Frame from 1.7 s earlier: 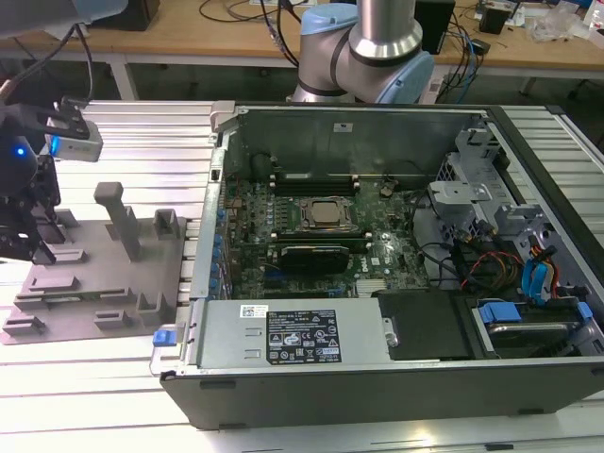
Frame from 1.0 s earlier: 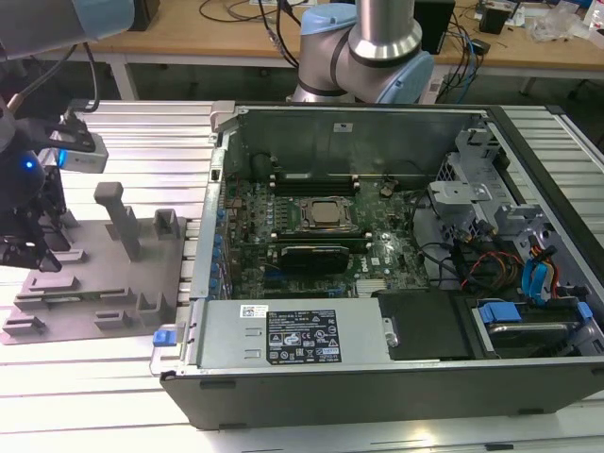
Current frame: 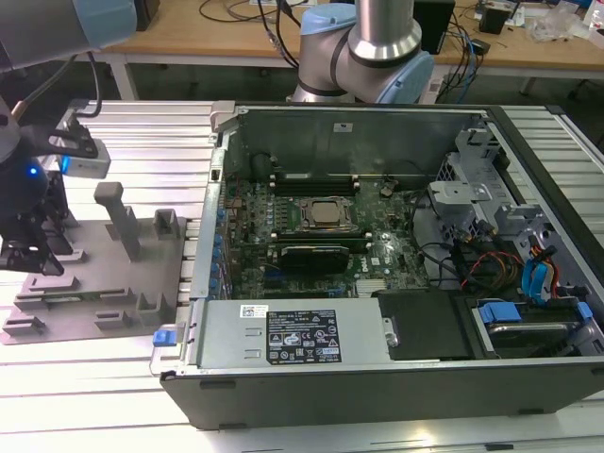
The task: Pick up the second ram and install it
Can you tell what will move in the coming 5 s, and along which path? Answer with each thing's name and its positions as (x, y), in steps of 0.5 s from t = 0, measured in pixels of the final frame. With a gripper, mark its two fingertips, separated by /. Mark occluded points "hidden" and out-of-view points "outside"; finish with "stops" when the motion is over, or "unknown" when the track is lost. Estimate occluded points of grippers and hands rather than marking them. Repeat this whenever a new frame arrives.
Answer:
gripper: (54, 258)/(47, 275) (55, 260)/(48, 276) (56, 262)/(49, 279) (57, 264)/(50, 281) (59, 267)/(52, 283) (61, 271)/(54, 287) (64, 277)/(57, 293) (66, 287)/(60, 303) (71, 294)/(65, 310) (70, 297)/(66, 307) (68, 301)/(68, 302)

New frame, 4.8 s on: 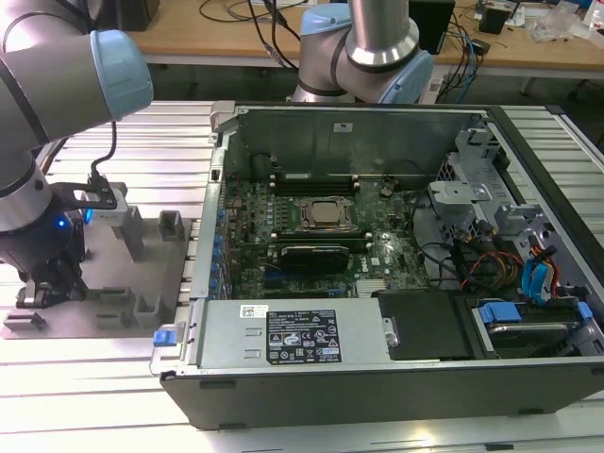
green RAM stick: (74, 295) (71, 292) (68, 288) (66, 284) (63, 280) (58, 273) (53, 266) (47, 257) (41, 247) (35, 238) (29, 229)
gripper: (68, 301)/(68, 302) (68, 301)/(68, 302) (68, 301)/(68, 302) (63, 293)/(63, 294) (58, 285)/(57, 286) (52, 276)/(52, 277) (46, 266)/(45, 267) (39, 256)/(39, 257) (35, 249)/(34, 250) (30, 241)/(29, 242) (21, 228)/(21, 229)

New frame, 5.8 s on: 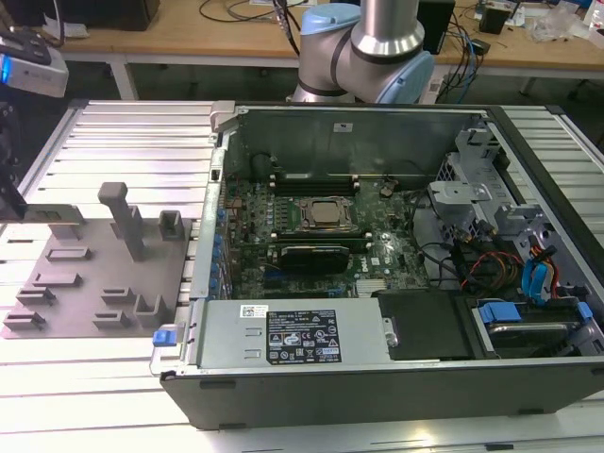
green RAM stick: (19, 214) (12, 206) (4, 195) (0, 183) (0, 170) (0, 161) (0, 153) (2, 144) (14, 134) (42, 131) (79, 130)
gripper: (11, 212)/(10, 213) (5, 203)/(4, 204) outside outside outside outside outside outside (18, 129)/(17, 130) (47, 124)/(47, 125) (98, 130)/(97, 131)

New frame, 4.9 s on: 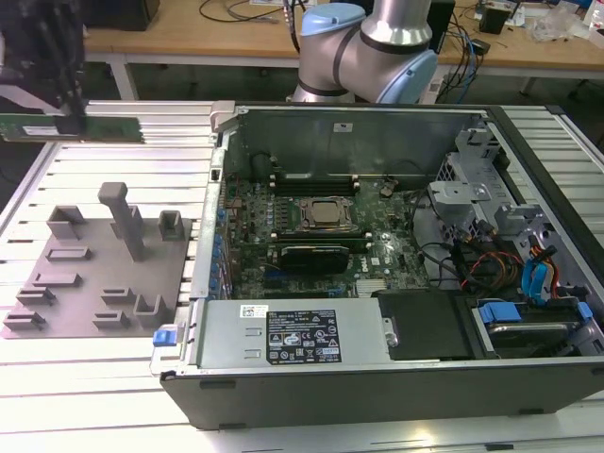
green RAM stick: (71, 128) (112, 134) (153, 140) (194, 147) (235, 153) (270, 154) (295, 156) (315, 160) (336, 167) (358, 175) (364, 177)
gripper: (89, 128)/(88, 129) (130, 139)/(130, 140) (182, 148)/(182, 148) (207, 150)/(207, 150) (247, 152)/(247, 153) (277, 154)/(277, 155) (307, 155)/(307, 156) (330, 158)/(330, 159) (338, 168)/(338, 168) (358, 173)/(358, 173) (368, 178)/(369, 179)

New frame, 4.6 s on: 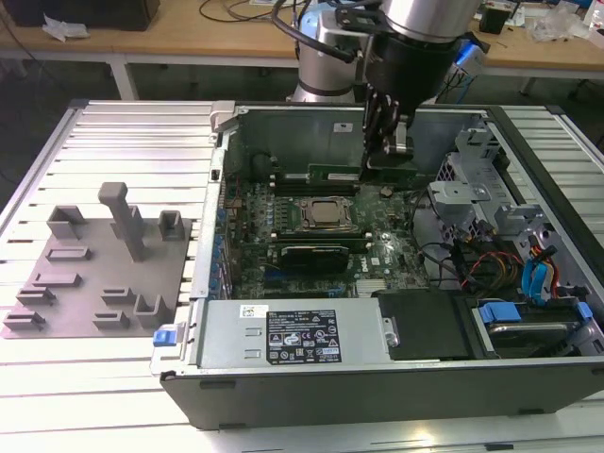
green RAM stick: (362, 176) (364, 177) (366, 178) (366, 179) (366, 182) (366, 189) (365, 195) (364, 199) (363, 203) (362, 207) (361, 210)
gripper: (364, 175)/(364, 176) (368, 178)/(369, 179) (368, 178)/(369, 179) (368, 178)/(369, 179) (368, 183)/(369, 183) (368, 193)/(368, 194) (367, 199)/(368, 200) (367, 203)/(367, 204) (366, 207)/(366, 208) (365, 211)/(365, 212) (364, 216)/(364, 217)

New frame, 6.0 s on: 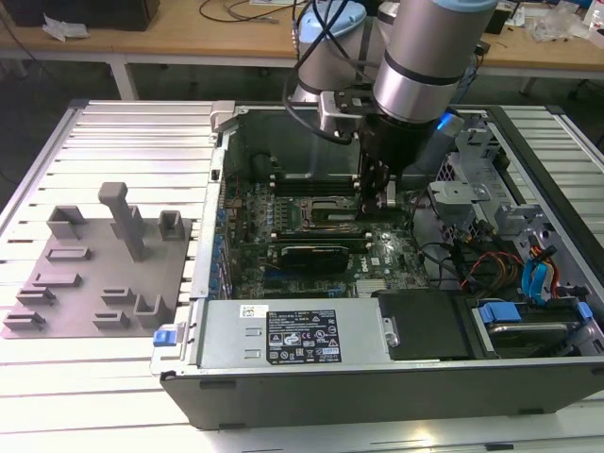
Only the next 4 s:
green RAM stick: (359, 216) (355, 218) (351, 221) (348, 223) (344, 225) (339, 227) (333, 229) (327, 230) (324, 231)
gripper: (360, 219)/(360, 219) (348, 219)/(348, 220) (347, 222)/(347, 223) (346, 226)/(346, 227) (345, 230)/(345, 230) (342, 233)/(342, 233) (327, 234)/(327, 235) stops

